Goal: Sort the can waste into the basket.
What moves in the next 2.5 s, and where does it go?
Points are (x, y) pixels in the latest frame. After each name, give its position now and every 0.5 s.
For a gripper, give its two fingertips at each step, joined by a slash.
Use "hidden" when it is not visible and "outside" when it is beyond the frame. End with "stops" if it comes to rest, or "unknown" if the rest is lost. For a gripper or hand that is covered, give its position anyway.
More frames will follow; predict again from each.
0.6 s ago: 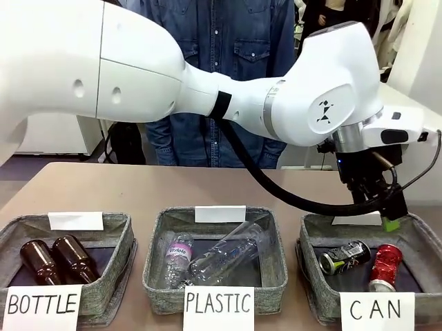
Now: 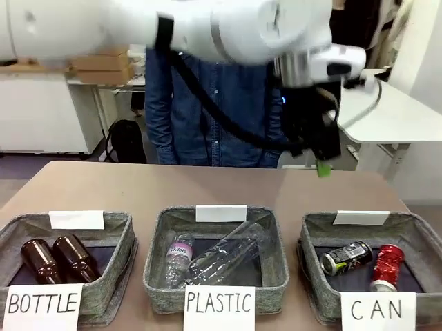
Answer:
robot's left gripper: (324, 179)/(300, 161) (248, 132)/(219, 125) (135, 120)/(114, 134) (89, 108)/(79, 134) (103, 117)/(88, 138) (102, 117)/(87, 138)
robot's right gripper: outside (376, 160)/(368, 125) (315, 158)/(314, 119) (310, 135)/(320, 87) (306, 143)/(313, 96) (307, 143)/(314, 96)

